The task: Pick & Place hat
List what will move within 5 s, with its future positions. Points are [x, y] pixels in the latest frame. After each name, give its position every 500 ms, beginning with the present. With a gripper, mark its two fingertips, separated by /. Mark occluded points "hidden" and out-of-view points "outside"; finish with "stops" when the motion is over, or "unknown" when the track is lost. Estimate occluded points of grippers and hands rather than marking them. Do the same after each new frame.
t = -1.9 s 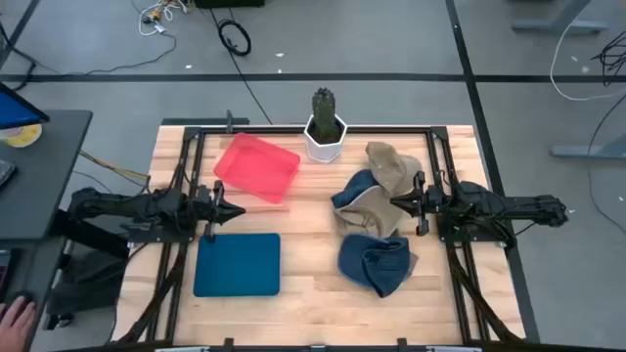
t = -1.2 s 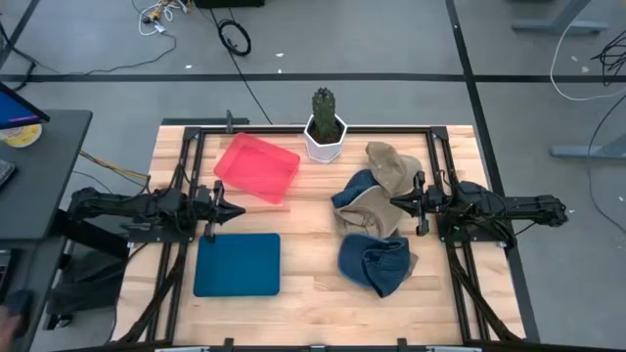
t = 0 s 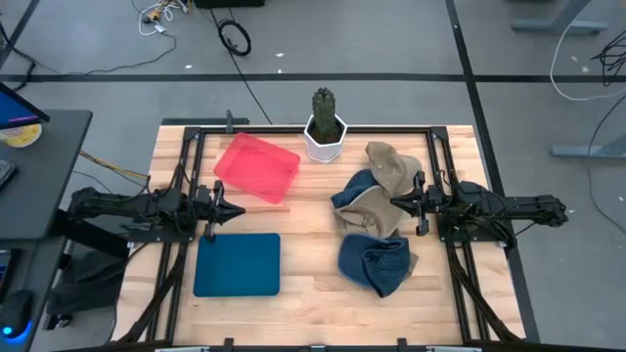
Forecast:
robot's left gripper: [245, 211]/[245, 211] [245, 211]/[245, 211] [245, 211]/[245, 211] [244, 209]/[244, 209] [227, 182]/[227, 182] [222, 164]/[222, 164] [208, 132]/[208, 132] [219, 138]/[219, 138] [222, 137]/[222, 138] [228, 130]/[233, 142] [228, 129]/[235, 145]
robot's right gripper: [390, 202]/[390, 200] [390, 202]/[390, 200] [390, 202]/[390, 200] [390, 202]/[390, 200] [402, 188]/[402, 187] [423, 164]/[423, 162] [451, 114]/[451, 112] [425, 126]/[425, 124] [423, 125]/[424, 123] [410, 150]/[416, 142] [388, 159]/[402, 144]

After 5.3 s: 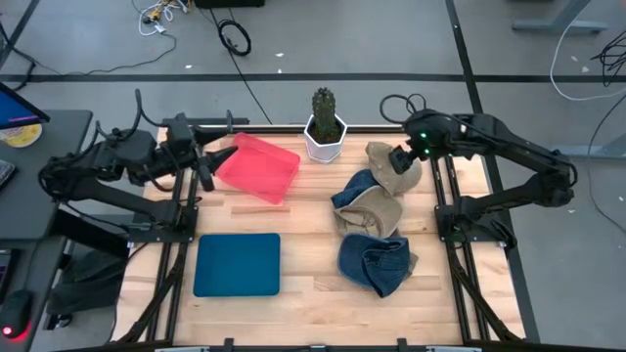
tan baseball cap: [394, 168] [394, 168] [394, 168] [394, 168] [396, 157] [397, 146] [399, 134] [389, 130] [355, 140] [331, 146] [324, 148]
robot's left gripper: [233, 132]/[241, 147] [253, 142]/[261, 158] [257, 146]/[265, 162] [257, 146]/[265, 162] [257, 146]/[265, 163] [257, 146]/[265, 162] [256, 143]/[264, 160] [256, 143]/[264, 159] [263, 142]/[271, 158] [283, 159]/[292, 163] [301, 157]/[308, 157]
robot's right gripper: [391, 155]/[406, 144] [393, 150]/[411, 142] [394, 160]/[411, 154] [389, 161]/[405, 158] [397, 165]/[403, 164] [402, 158]/[403, 158] [410, 123]/[410, 123] [401, 123]/[401, 123] [364, 133]/[364, 133] [340, 135]/[340, 135] [337, 139]/[337, 139]

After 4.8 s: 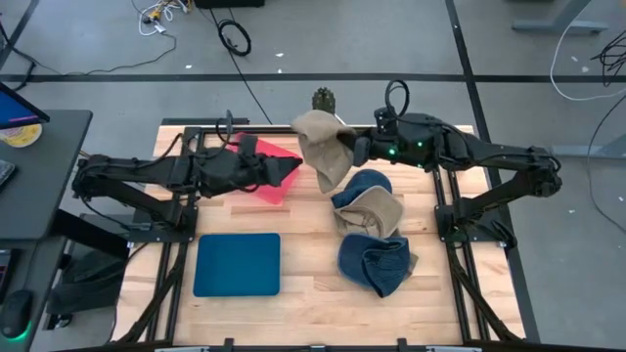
tan baseball cap: [325, 147] [322, 149] [319, 152] [319, 150] [318, 155] [317, 170] [302, 172] [289, 185] [274, 212] [252, 236] [241, 243]
robot's left gripper: [296, 159]/[303, 160] [310, 156]/[315, 156] [316, 152]/[321, 152] [316, 143]/[320, 143] [318, 144]/[318, 144] [321, 149]/[321, 149] [305, 152]/[305, 152] [290, 175]/[290, 176] [282, 216]/[282, 216] [258, 236]/[259, 237] [242, 234]/[243, 235]
robot's right gripper: [338, 137]/[338, 137] [335, 139]/[335, 139] [330, 142]/[330, 142] [329, 140]/[329, 140] [329, 138]/[329, 138] [332, 145]/[337, 138] [366, 171]/[368, 153] [366, 191]/[366, 190] [360, 199]/[360, 198] [356, 211]/[356, 211] [351, 210]/[351, 210]

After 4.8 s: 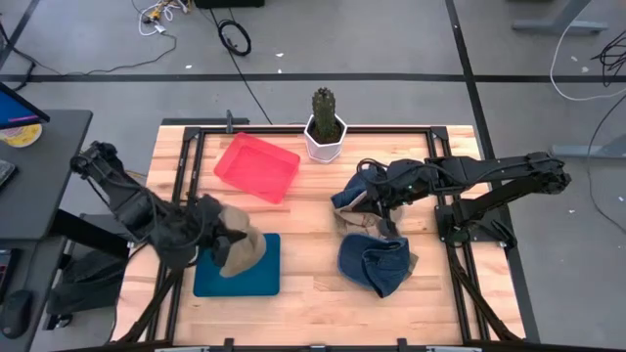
tan baseball cap: [240, 242] [243, 244] [239, 251] [235, 257] [233, 262] [235, 264] [241, 265] [239, 265] [234, 264] [228, 265] [226, 265]
robot's left gripper: [246, 234]/[246, 234] [240, 246]/[240, 247] [231, 266]/[231, 267] [234, 262]/[234, 262] [229, 259]/[229, 260] [231, 269]/[232, 270] [235, 261]/[236, 261] [219, 269]/[219, 270] [215, 254]/[216, 255] [203, 253]/[203, 254] [210, 268]/[211, 269]
robot's right gripper: [353, 211]/[353, 211] [347, 208]/[347, 208] [345, 207]/[345, 207] [345, 207]/[345, 207] [344, 205]/[344, 205] [344, 205]/[344, 205] [344, 205]/[344, 205] [344, 204]/[344, 204] [344, 203]/[344, 203] [343, 195]/[343, 195] [342, 190]/[342, 190]

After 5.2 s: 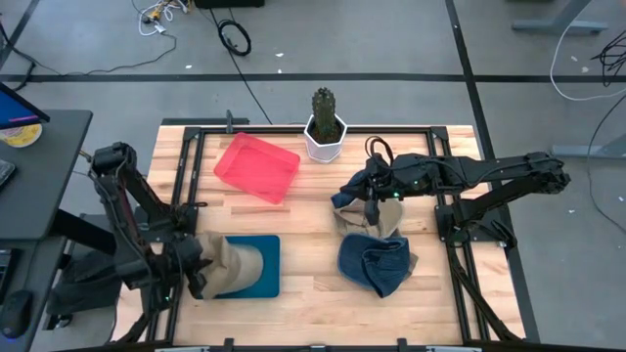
robot's left gripper: [210, 260]/[211, 261] [216, 274]/[217, 275] [220, 266]/[220, 267] [209, 260]/[210, 261] [207, 253]/[207, 254] [209, 263]/[210, 264] [210, 267]/[210, 268] [207, 265]/[211, 270] [204, 272]/[210, 283] [209, 249]/[214, 261] [215, 225]/[224, 236]

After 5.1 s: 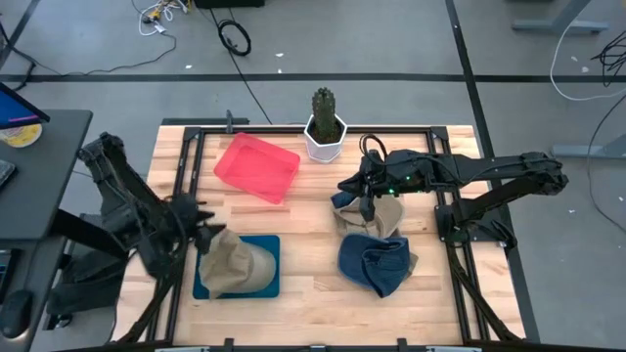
tan baseball cap: [369, 213] [369, 213] [369, 213] [367, 214] [363, 217] [361, 218] [361, 218] [359, 215] [359, 196] [358, 165] [357, 140]
robot's left gripper: [216, 215]/[226, 225] [226, 202]/[238, 214] [261, 185]/[269, 201] [268, 174]/[275, 191] [268, 174]/[275, 191] [268, 173]/[275, 190] [268, 166]/[276, 183] [268, 166]/[276, 183] [268, 166]/[276, 183] [272, 170]/[279, 187] [274, 145]/[277, 165]
robot's right gripper: [339, 188]/[339, 186] [338, 186]/[338, 184] [383, 193]/[385, 191] [407, 198]/[420, 191] [401, 219]/[416, 213] [396, 211]/[409, 209] [381, 211]/[392, 215] [383, 209]/[384, 209] [384, 181]/[385, 181] [392, 141]/[392, 141] [398, 118]/[397, 118]

